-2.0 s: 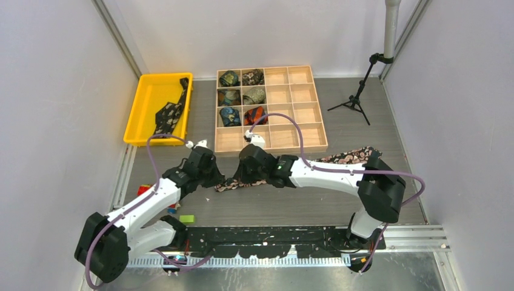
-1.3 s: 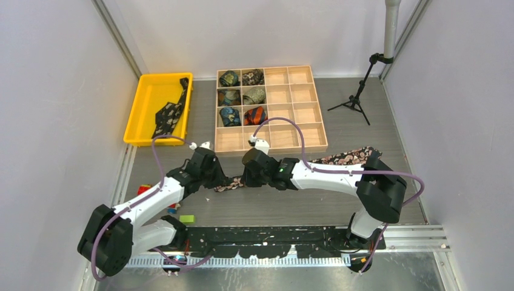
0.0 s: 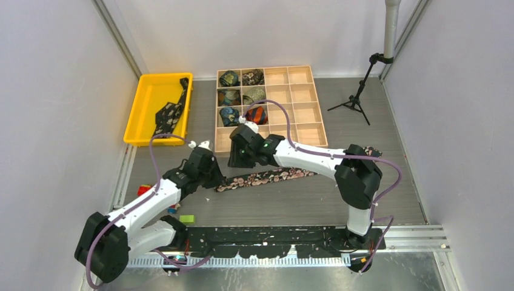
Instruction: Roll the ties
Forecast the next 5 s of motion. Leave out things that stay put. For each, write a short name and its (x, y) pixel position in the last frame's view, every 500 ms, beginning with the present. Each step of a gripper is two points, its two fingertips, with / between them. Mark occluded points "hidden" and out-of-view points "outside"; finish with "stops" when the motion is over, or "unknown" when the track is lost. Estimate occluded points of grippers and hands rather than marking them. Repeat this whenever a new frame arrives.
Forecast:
robot's left gripper: (223, 180)/(225, 179) (228, 181)/(229, 181) (227, 184)/(228, 184) (227, 184)/(227, 184) (218, 176)/(219, 176) (216, 182)/(216, 182) (215, 181)/(217, 180) (202, 179)/(215, 175) (207, 173)/(215, 170) (208, 175)/(216, 174) (212, 177)/(215, 176)
robot's right gripper: (229, 165)/(237, 165) (226, 170)/(234, 170) (227, 182)/(232, 183) (228, 185)/(232, 185) (224, 182)/(228, 183) (223, 183)/(229, 183) (223, 181)/(226, 181) (227, 182)/(228, 182) (228, 183)/(232, 183) (225, 186)/(231, 186) (221, 189)/(227, 189)

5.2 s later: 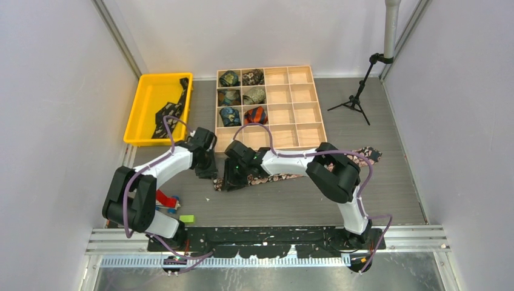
robot's left gripper: (211, 177)/(215, 177) (208, 171)/(214, 170) (199, 178)/(211, 175) (202, 185)/(213, 181) (206, 186)/(219, 181) (211, 183)/(220, 179) (213, 185)/(220, 181) (219, 183)/(220, 182) (217, 175)/(217, 175) (215, 179)/(216, 178) (216, 179)/(217, 179)
robot's right gripper: (222, 189)/(228, 190) (220, 193)/(225, 193) (218, 178)/(220, 178) (223, 180)/(224, 180) (227, 181)/(228, 181) (227, 181)/(228, 181) (226, 181)/(227, 181) (229, 180)/(230, 180) (228, 171)/(229, 171) (224, 180)/(225, 180) (221, 184)/(222, 184)

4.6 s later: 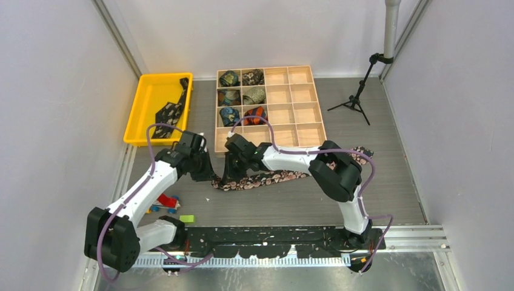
robot's left gripper: (215, 178)/(215, 178) (216, 180)/(217, 180) (217, 181)/(218, 180) (222, 184)/(223, 184) (226, 188)/(227, 187) (225, 185)/(231, 185) (222, 183)/(230, 182) (218, 174)/(226, 172) (201, 177)/(218, 172) (202, 188)/(217, 182) (206, 190)/(220, 186)
robot's right gripper: (223, 182)/(224, 182) (220, 185)/(221, 185) (220, 186)/(221, 186) (222, 188)/(223, 188) (230, 188)/(231, 188) (232, 181)/(234, 181) (231, 181)/(237, 182) (225, 187)/(233, 187) (224, 187)/(229, 187) (227, 186)/(230, 186) (231, 186)/(234, 185)

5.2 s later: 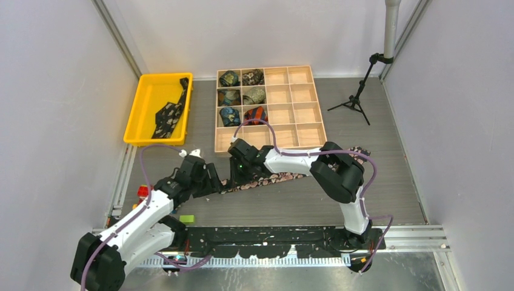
dark floral tie: (293, 173) (293, 173) (293, 173) (293, 173) (291, 173) (287, 174) (283, 175) stops
robot's left gripper: (209, 190)/(222, 186) (212, 188)/(223, 184) (217, 185)/(225, 182) (221, 183)/(224, 181) (219, 181)/(221, 180) (214, 182)/(217, 181) (210, 184)/(212, 183) (213, 185)/(216, 184) (216, 185)/(219, 184) stops
robot's right gripper: (231, 185)/(234, 185) (231, 185)/(234, 185) (231, 184)/(233, 184) (231, 183)/(233, 183) (229, 174)/(233, 174) (222, 177)/(224, 177) (216, 186)/(218, 186) (217, 187)/(218, 187) (219, 188)/(221, 189) (233, 182)/(235, 182) (244, 181)/(246, 181)

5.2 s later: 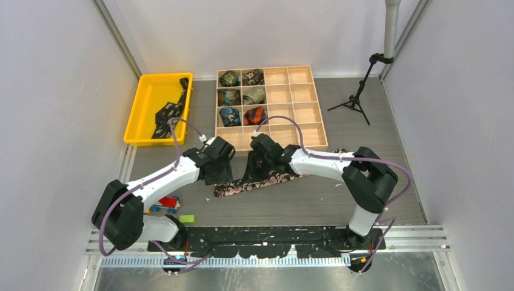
robot's left gripper: (218, 182)/(229, 179) (214, 179)/(225, 177) (196, 181)/(209, 178) (192, 183)/(205, 178) (197, 185)/(209, 181) (205, 188)/(217, 186) (210, 188)/(222, 185) (205, 180)/(216, 177) (209, 179)/(217, 178) (213, 181)/(220, 180) (217, 184)/(223, 183)
robot's right gripper: (244, 181)/(246, 181) (239, 178)/(241, 178) (219, 176)/(222, 176) (217, 186)/(219, 186) (221, 185)/(223, 185) (227, 186)/(229, 186) (227, 186)/(228, 185) (227, 185)/(230, 185) (226, 197)/(229, 197) stops

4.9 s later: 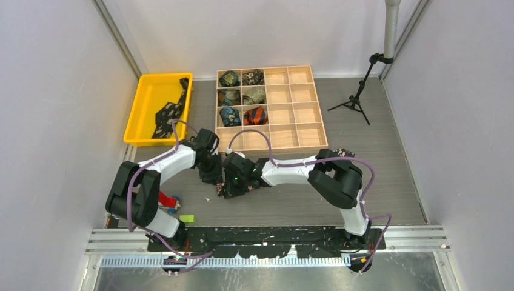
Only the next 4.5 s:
robot's left gripper: (217, 184)/(222, 183) (216, 178)/(223, 177) (201, 171)/(215, 169) (204, 187)/(218, 183) (209, 191)/(221, 186) (212, 192)/(223, 187) (215, 193)/(224, 186) (218, 190)/(224, 184) (220, 188)/(222, 186) (216, 186)/(218, 184)
robot's right gripper: (226, 196)/(228, 196) (230, 197)/(233, 196) (225, 179)/(228, 179) (226, 182)/(228, 182) (228, 184)/(230, 184) (227, 184)/(229, 184) (227, 184)/(229, 184) (228, 184)/(230, 184) (228, 184)/(230, 184) (232, 186)/(235, 186)

